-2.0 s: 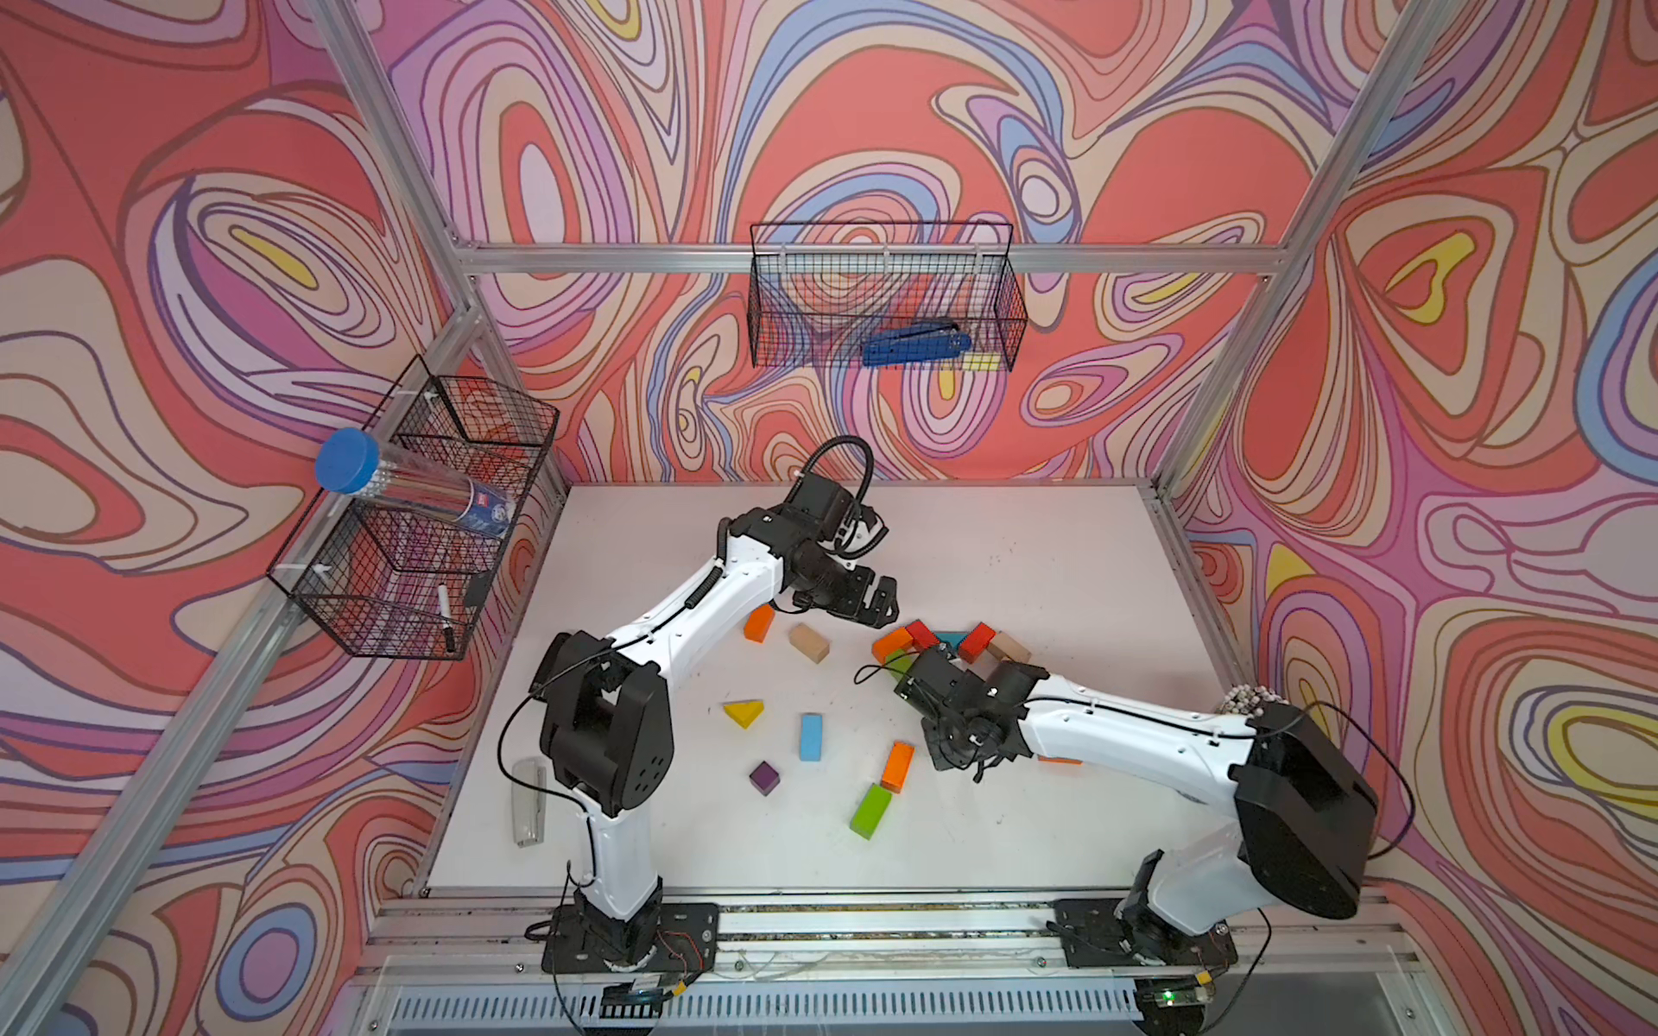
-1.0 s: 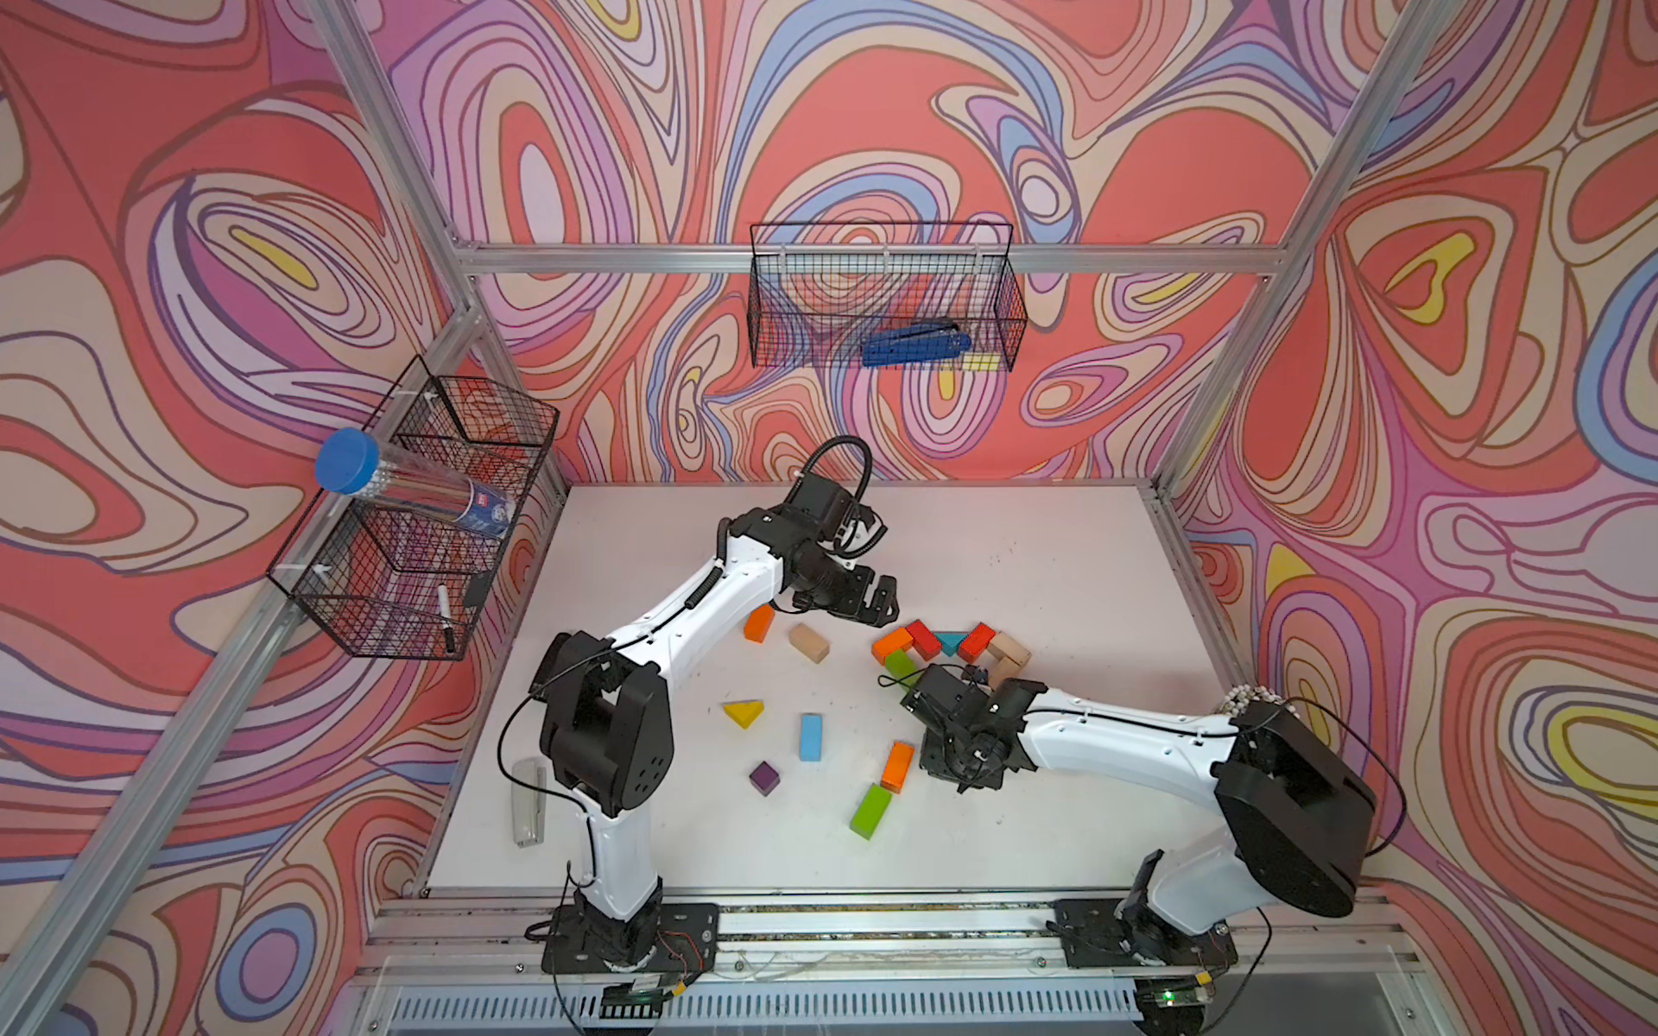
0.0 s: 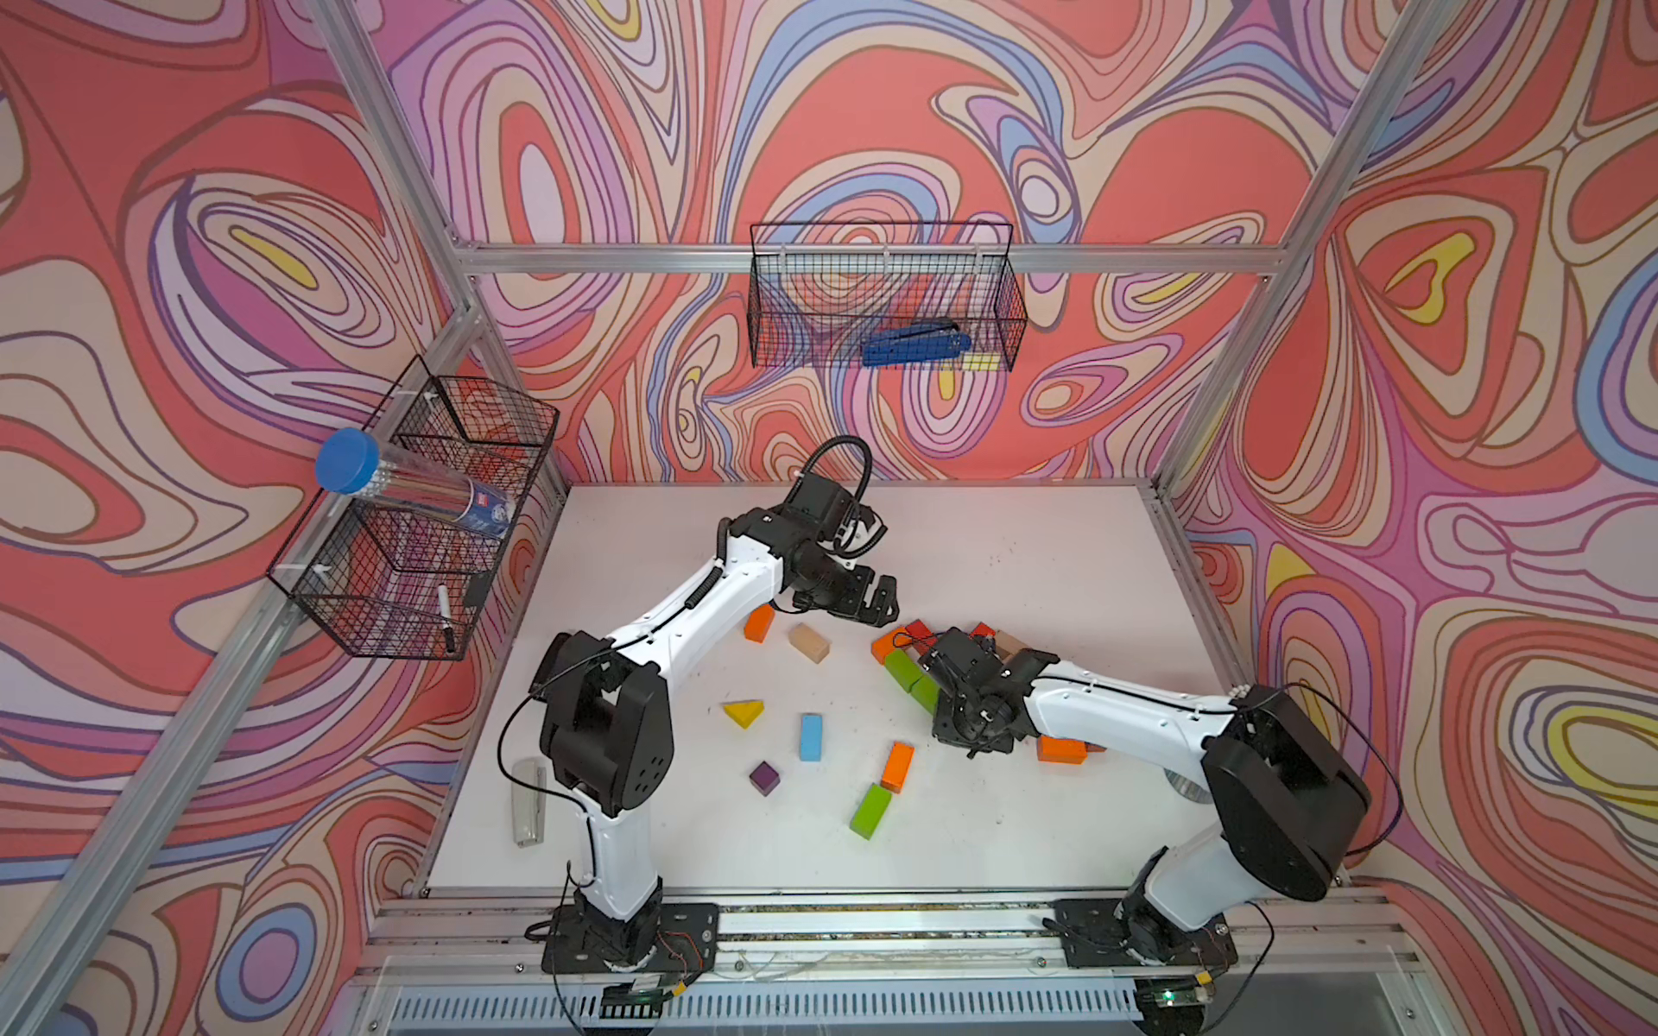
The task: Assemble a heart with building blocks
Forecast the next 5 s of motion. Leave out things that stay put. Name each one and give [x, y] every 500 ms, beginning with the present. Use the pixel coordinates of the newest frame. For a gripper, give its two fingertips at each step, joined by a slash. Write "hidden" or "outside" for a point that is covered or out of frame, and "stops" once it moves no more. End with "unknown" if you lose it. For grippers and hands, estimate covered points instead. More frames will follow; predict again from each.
yellow triangular block: [743, 712] [743, 712] [743, 712] [743, 712] [743, 712] [743, 712] [743, 712] [743, 712] [750, 711] [758, 710] [775, 702]
robot's left gripper: [841, 603]/[897, 615] [834, 603]/[891, 611] [788, 630]/[846, 632] [773, 637]/[832, 634] [771, 644]/[831, 640] [759, 650]/[816, 642] [720, 701]/[781, 691] [714, 719]/[773, 706] [723, 714]/[773, 706] [733, 712]/[772, 708] [758, 698]/[796, 695]
robot's right gripper: [952, 730]/[964, 733] [945, 708]/[967, 711] [965, 668]/[986, 670] [977, 744]/[993, 747] [964, 738]/[980, 741] [972, 732]/[989, 736] [946, 709]/[965, 711] stops

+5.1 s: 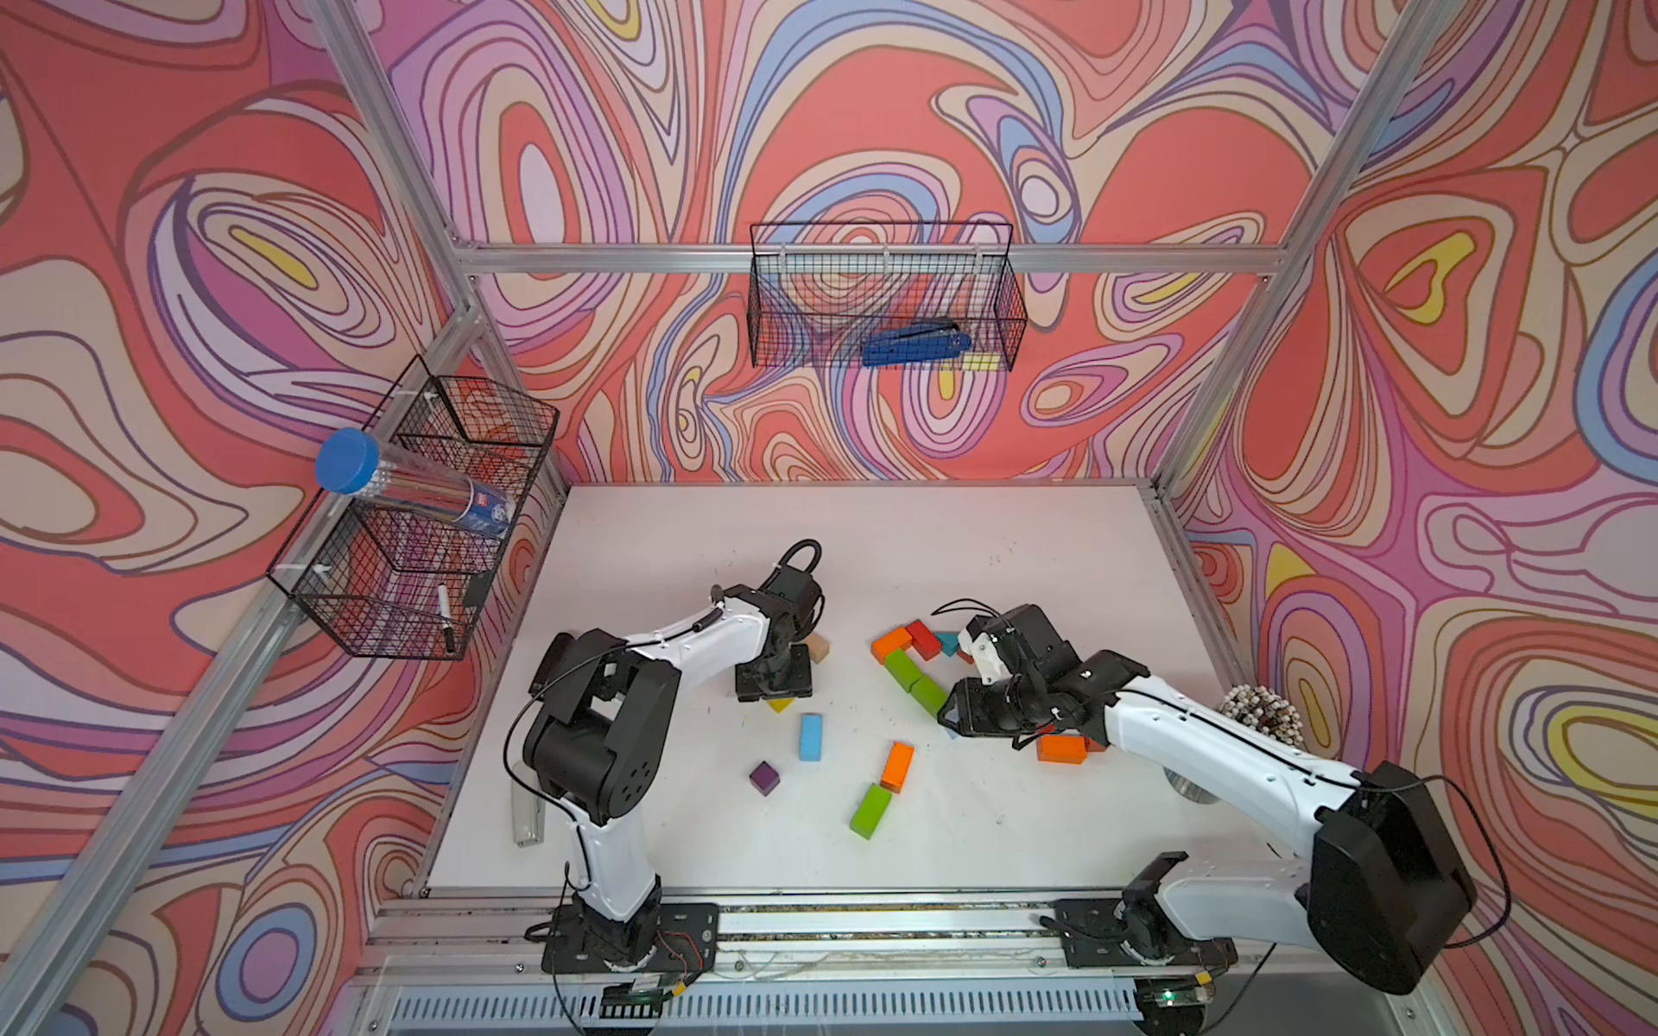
light blue rectangular block: [811, 736] [811, 736] [811, 736] [804, 724] [790, 715] [749, 719] [738, 712] [742, 705] stops
robot's left gripper: [761, 695]/[799, 691] [757, 698]/[808, 692] [788, 713]/[835, 715] [805, 730]/[823, 731] [773, 698]/[792, 694] [717, 711]/[735, 701] [729, 709]/[744, 698] [732, 702]/[747, 690] [734, 698]/[749, 685] [729, 702]/[756, 678] [726, 667]/[771, 632]

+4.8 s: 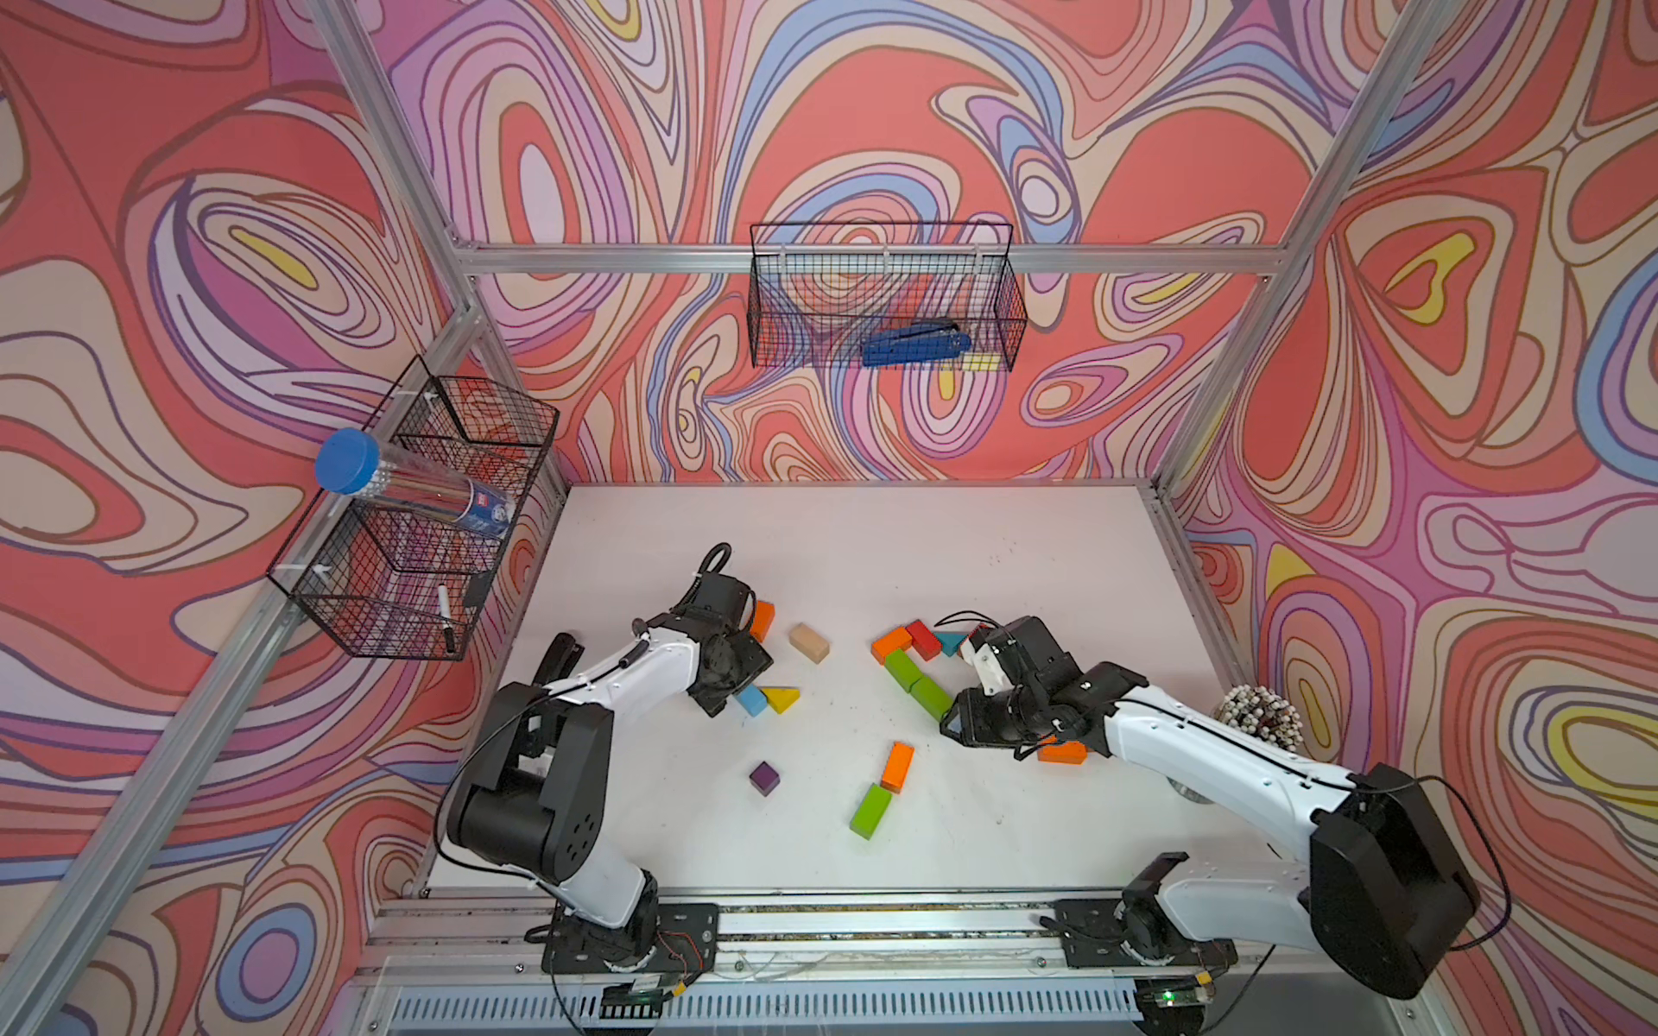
natural wood rectangular block: [808, 640] [808, 640] [809, 641] [820, 652] [839, 671] hidden hidden hidden hidden hidden hidden
robot's left gripper: [724, 696]/[758, 664] [710, 629]/[768, 603] [673, 627]/[735, 610] stops
robot's right gripper: [941, 729]/[961, 730] [859, 677]/[889, 670] [802, 638]/[836, 630] [802, 644]/[823, 637] [829, 678]/[849, 674] [809, 696]/[843, 697] [809, 687]/[844, 675] [818, 701]/[858, 671] [824, 699]/[852, 675] [818, 702]/[845, 678] [811, 711]/[839, 686]

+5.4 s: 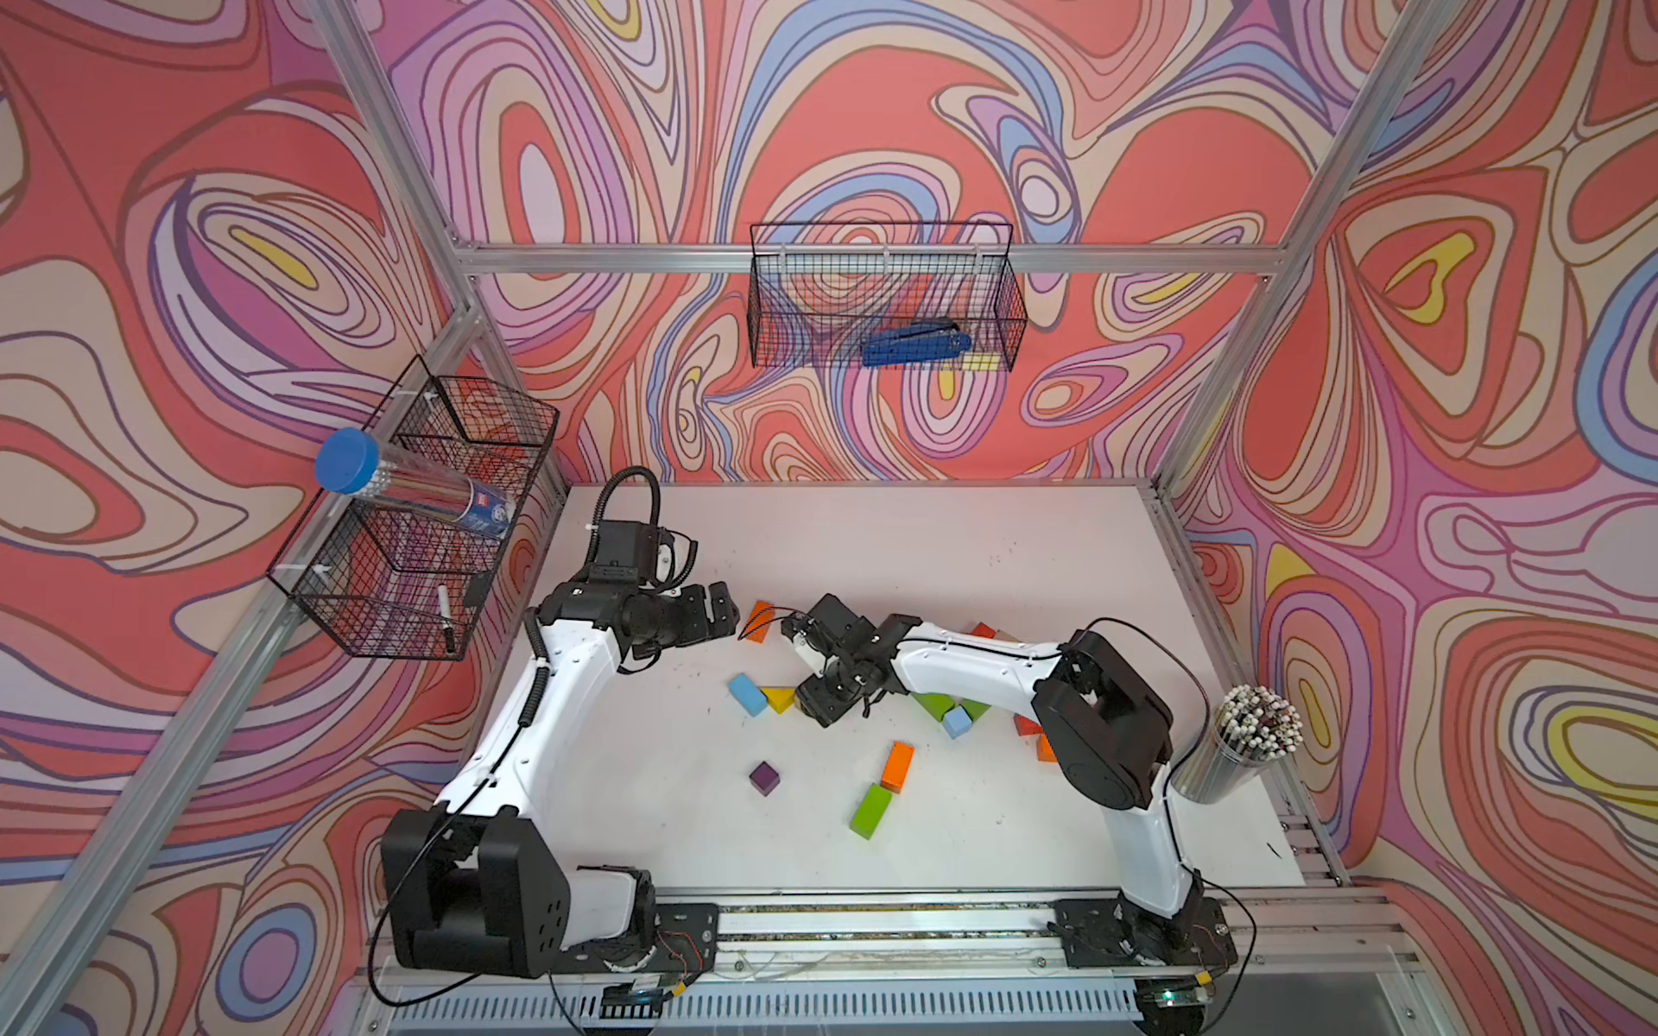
orange rectangular block: [759, 622] [759, 622] [759, 622] [759, 622] [758, 622] [749, 624] [717, 649] [710, 725] [712, 741] hidden hidden
robot's left gripper: [676, 632]/[737, 615] [676, 632]/[737, 615] [678, 634]/[738, 617] [698, 634]/[751, 619] [742, 612]/[782, 616] [747, 619]/[763, 623] [699, 642]/[719, 645] [699, 734]/[720, 734] [685, 760]/[727, 755] [675, 773]/[706, 762] [691, 755]/[714, 747]
robot's right gripper: [806, 710]/[833, 686] [802, 709]/[829, 685] [795, 718]/[834, 685] [813, 718]/[859, 684] [847, 725]/[895, 697] [861, 720]/[908, 694] [864, 724]/[910, 699] stops

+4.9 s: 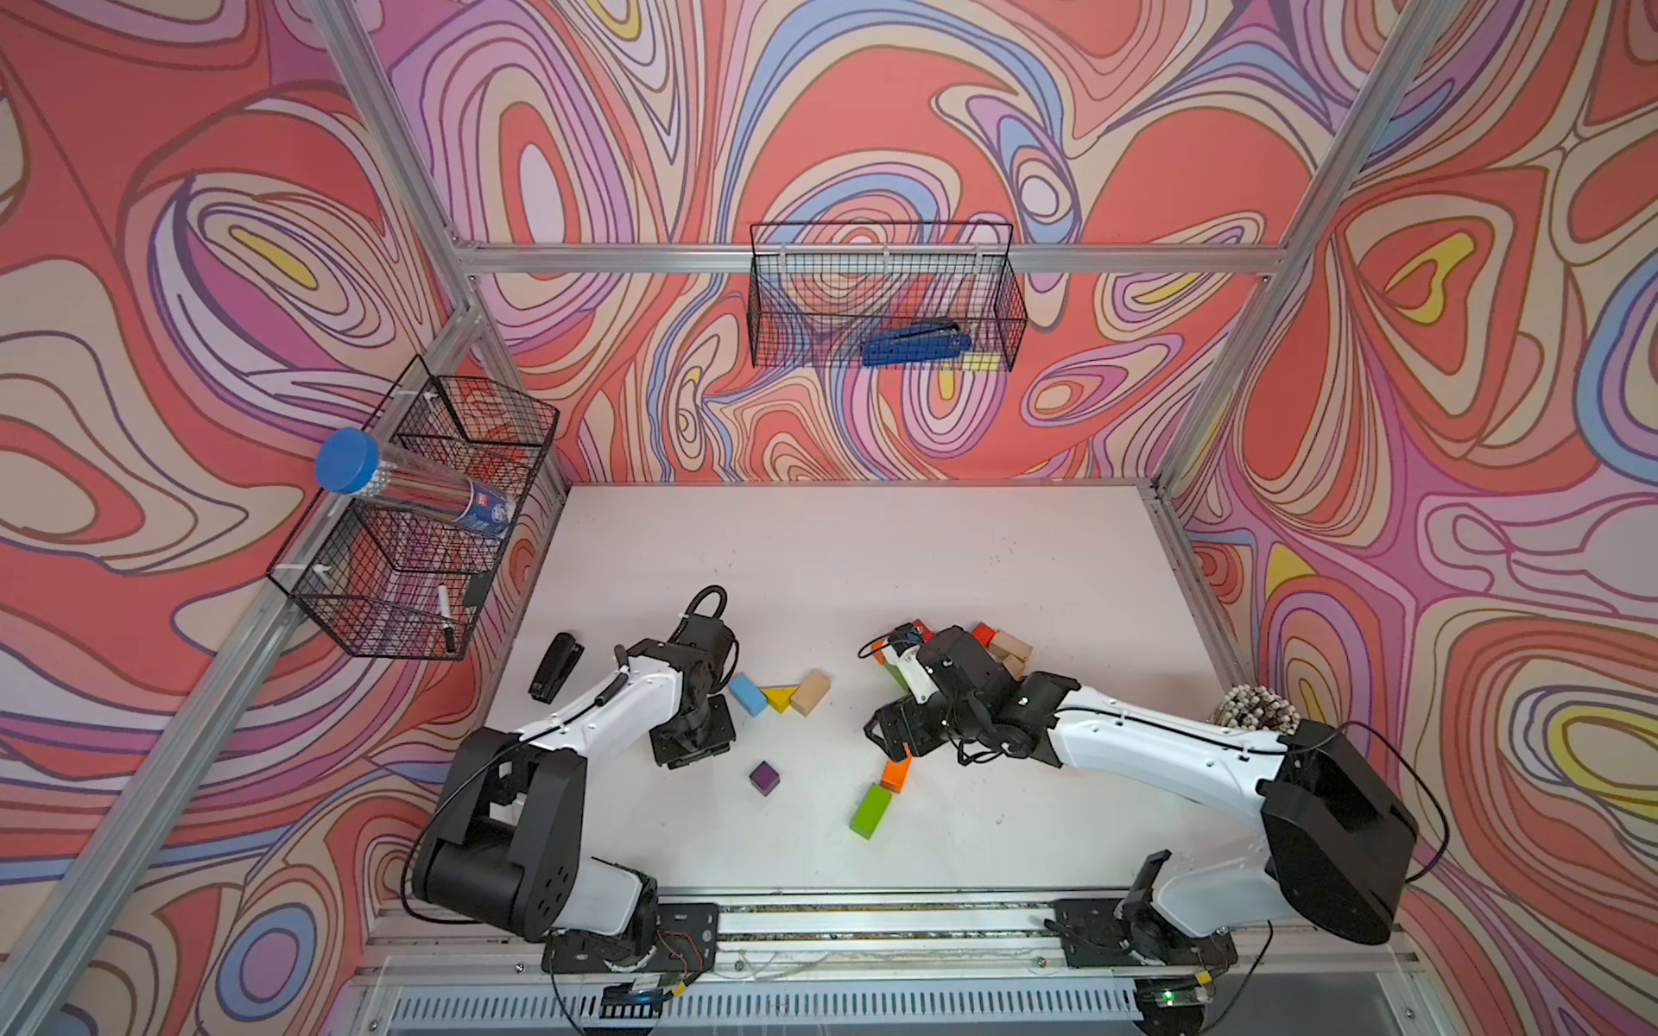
robot's left gripper: [688, 760]/[713, 751] [694, 746]/[717, 739] [695, 737]/[717, 730] [695, 731]/[718, 725] [697, 729]/[720, 723] [698, 726]/[723, 720] [699, 726]/[724, 720] [700, 726]/[725, 720] [686, 726]/[722, 717] [692, 681]/[758, 668] [718, 618]/[781, 624]
robot's right gripper: [867, 731]/[912, 708] [867, 733]/[912, 711] [868, 735]/[911, 713] [868, 736]/[911, 714] [869, 737]/[910, 716] [869, 737]/[910, 716] [869, 737]/[910, 716] [869, 737]/[910, 716] [873, 732]/[920, 717] [892, 727]/[936, 730] [884, 750]/[925, 756]

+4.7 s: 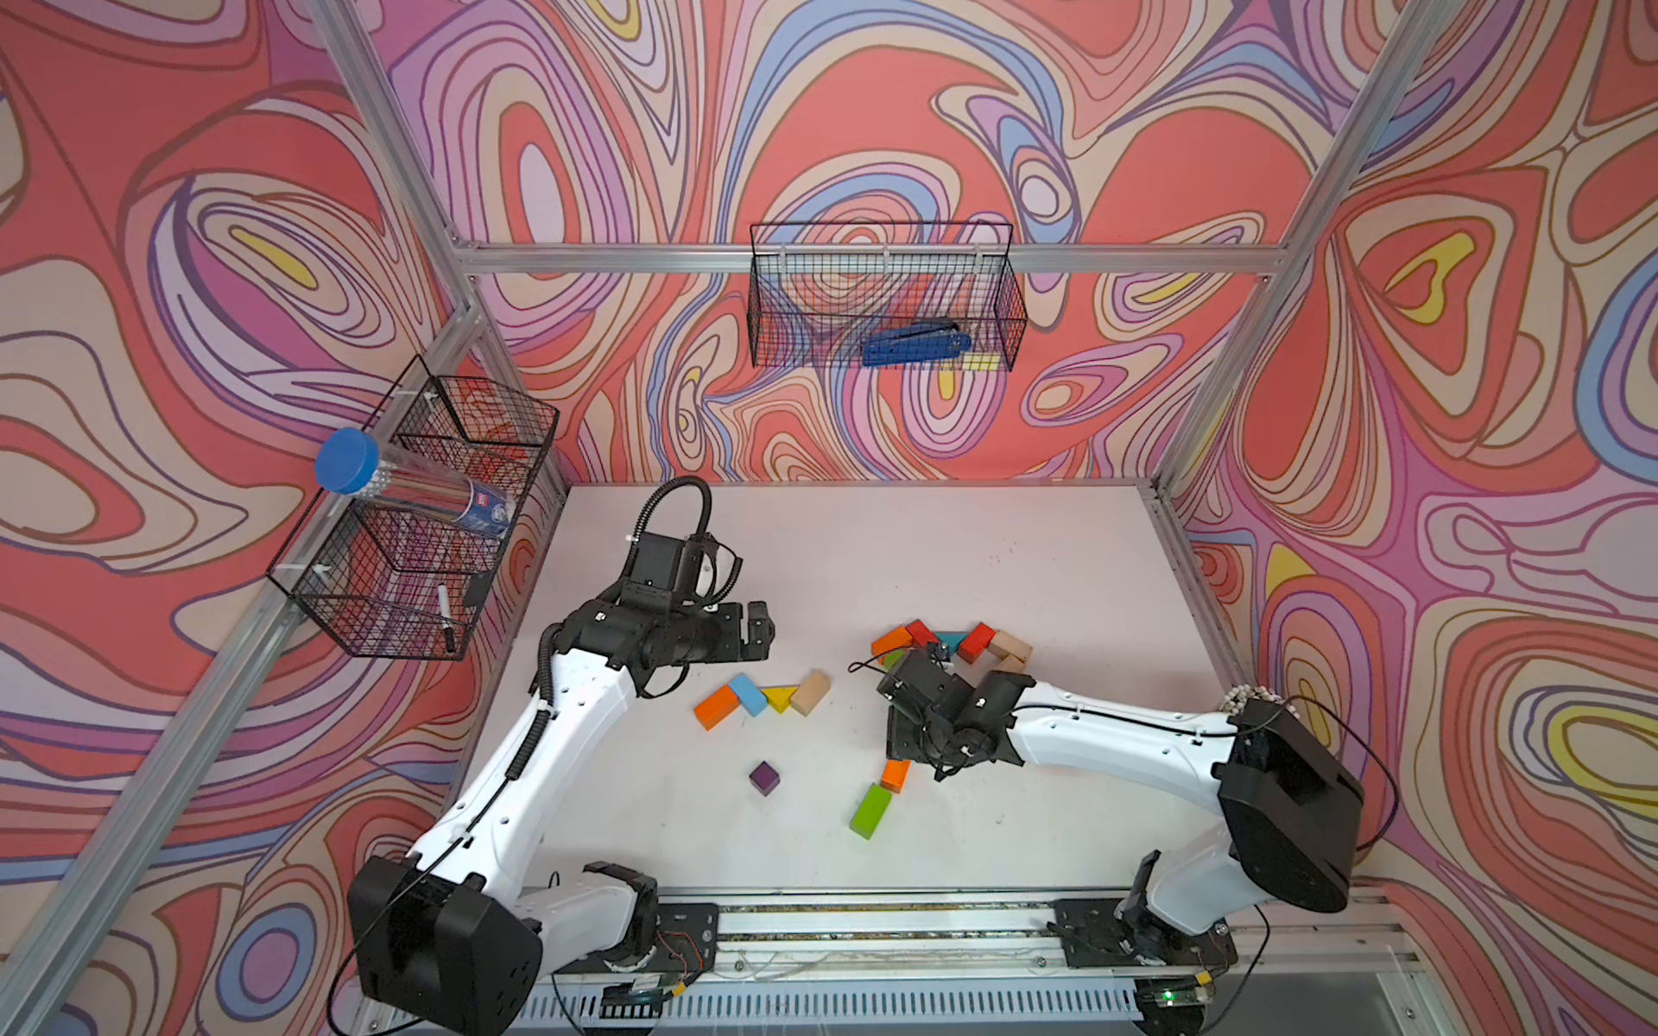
orange rectangular block: [896, 764] [895, 764] [889, 764] [883, 761] hidden hidden hidden hidden hidden hidden [839, 704]
robot's left gripper: [707, 636]/[773, 632] [720, 617]/[782, 625] [753, 624]/[806, 641] [760, 634]/[807, 664] [758, 639]/[807, 666] stops
robot's right gripper: [890, 738]/[931, 742] [887, 757]/[919, 761] [857, 759]/[878, 749] [857, 772]/[887, 749] [873, 765]/[888, 751] [857, 728]/[870, 714] [848, 718]/[861, 704] [842, 714]/[854, 700] [841, 714]/[854, 700] [839, 713]/[852, 699] [829, 725]/[858, 696]

